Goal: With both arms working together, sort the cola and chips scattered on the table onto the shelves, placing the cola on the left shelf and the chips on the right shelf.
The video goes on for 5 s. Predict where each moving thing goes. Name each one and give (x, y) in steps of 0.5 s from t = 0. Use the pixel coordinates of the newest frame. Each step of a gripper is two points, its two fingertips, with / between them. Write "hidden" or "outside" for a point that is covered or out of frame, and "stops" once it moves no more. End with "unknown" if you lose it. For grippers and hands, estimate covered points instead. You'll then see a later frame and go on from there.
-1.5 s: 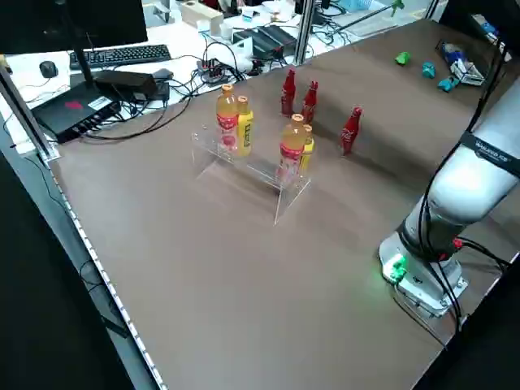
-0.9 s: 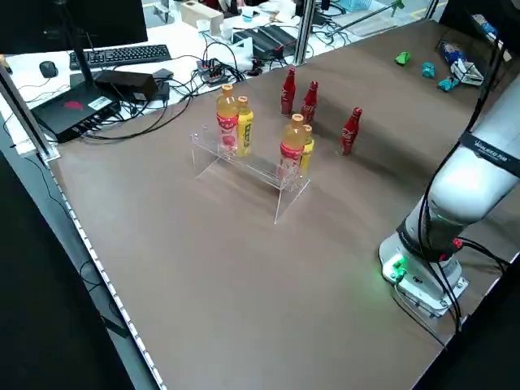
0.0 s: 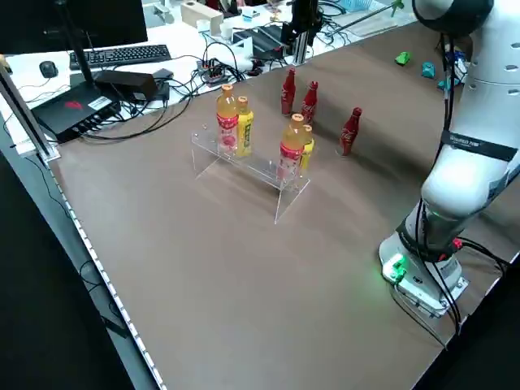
red cola bottle: (288, 93) (288, 93) (288, 93) (288, 92) (287, 90) (287, 88) (282, 83) (269, 73) (264, 77) (263, 88) (265, 104)
green chip packet: (403, 58) (403, 58) (403, 58) (403, 58) (403, 58) (403, 58) (403, 58) (402, 58) (405, 53) (409, 45) (421, 34)
left gripper: (289, 54)/(310, 46) (287, 61)/(305, 54) (285, 69)/(300, 62) (283, 74)/(295, 68) (283, 71)/(294, 66) (283, 68)/(292, 63) (280, 61)/(288, 58) (266, 44)/(275, 42) (261, 45)/(271, 43) (260, 54)/(271, 52) (261, 71)/(273, 67)
right gripper: outside outside outside outside outside outside (398, 53)/(412, 56) (399, 53)/(409, 57) (402, 47)/(410, 51) (408, 38)/(414, 40) (419, 26)/(426, 29)

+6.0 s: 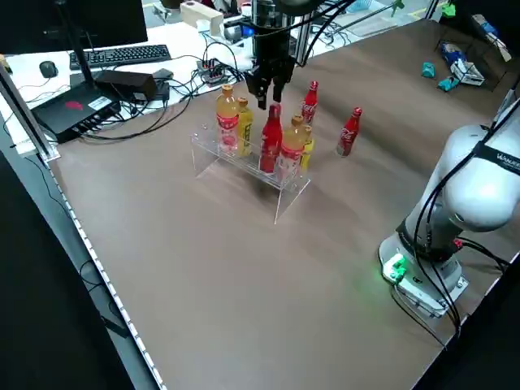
left gripper: (262, 108)/(277, 102) (259, 99)/(280, 91) (256, 91)/(282, 81) (261, 85)/(287, 75) (266, 79)/(292, 70) (272, 78)/(297, 69) (280, 81)/(302, 72) (287, 84)/(307, 76) (289, 84)/(308, 75) (291, 83)/(307, 72) (295, 85)/(310, 75)

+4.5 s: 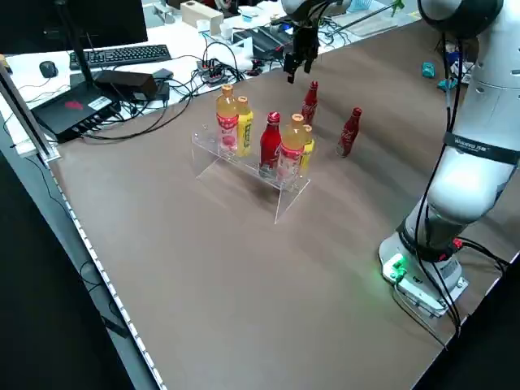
red cola bottle: (310, 104) (310, 104) (310, 104) (310, 104) (310, 104) (310, 104) (306, 102) (303, 100) (293, 101) (278, 104) (264, 108)
teal chip packet: (428, 70) (428, 70) (428, 70) (428, 70) (429, 70) (429, 70) (438, 65) (447, 60) hidden hidden hidden
left gripper: (291, 83)/(307, 72) (295, 85)/(310, 76) (299, 87)/(313, 79) (303, 88)/(315, 81) (305, 89)/(316, 82) (307, 90)/(316, 82) (306, 87)/(314, 80) (304, 84)/(311, 77) (294, 82)/(301, 77) (276, 82)/(285, 78) (258, 83)/(270, 80)
right gripper: outside outside outside (421, 66)/(435, 68) (422, 65)/(435, 68) (424, 65)/(435, 67) (433, 60)/(443, 62) (442, 55)/(452, 57) outside outside outside

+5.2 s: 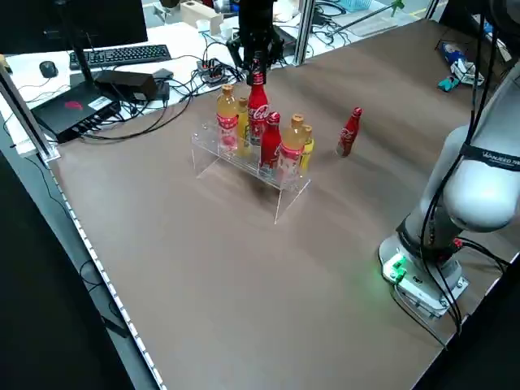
red cola bottle: (258, 109) (245, 123) (243, 129) stops
teal chip packet: (448, 84) (448, 84) (448, 84) (448, 84) (448, 84) (448, 84) (449, 84) (451, 80) (458, 64) (466, 47) (471, 35)
left gripper: (251, 83)/(263, 80) (238, 98)/(251, 96) (234, 104)/(249, 101) (257, 94)/(277, 90) (298, 73)/(323, 69) (315, 88)/(337, 82) (331, 102)/(350, 96) (345, 114)/(361, 107) (346, 114)/(361, 108) stops
right gripper: outside outside outside outside (448, 40)/(467, 43) (447, 54)/(464, 56) (445, 68)/(461, 70) (446, 75)/(459, 77) (454, 59)/(466, 60) (461, 42)/(472, 44) (467, 29)/(476, 32)

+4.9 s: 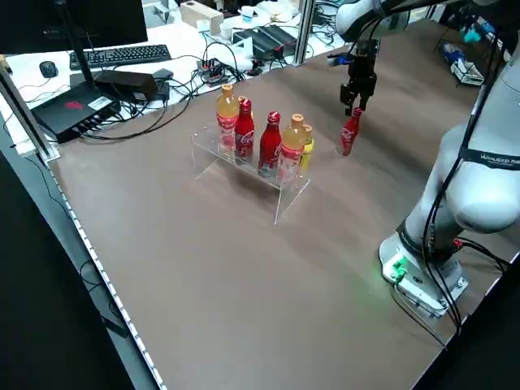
red cola bottle: (349, 132) (349, 132) (349, 132) (348, 132) (345, 131) (336, 125) (299, 101) (262, 77) (239, 81) (222, 92) (220, 103)
left gripper: (349, 115)/(362, 110) (349, 116)/(361, 110) (350, 117)/(361, 110) (350, 116)/(359, 109) (349, 113)/(357, 106) (340, 104)/(349, 98) (301, 73)/(312, 69) (262, 42)/(275, 40) (236, 46)/(251, 45) (218, 59)/(233, 57) (213, 72)/(233, 68)

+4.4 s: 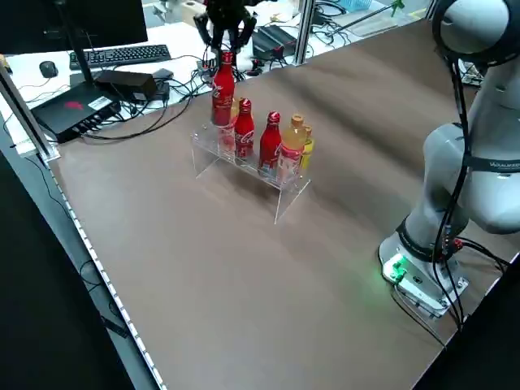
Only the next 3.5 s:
red cola bottle: (223, 90) (221, 101) (219, 111) (217, 119) stops
left gripper: (219, 57)/(233, 55) (214, 70)/(233, 66) (210, 82)/(233, 77) (214, 86)/(239, 80) (249, 53)/(275, 49) (283, 22)/(308, 20) outside outside

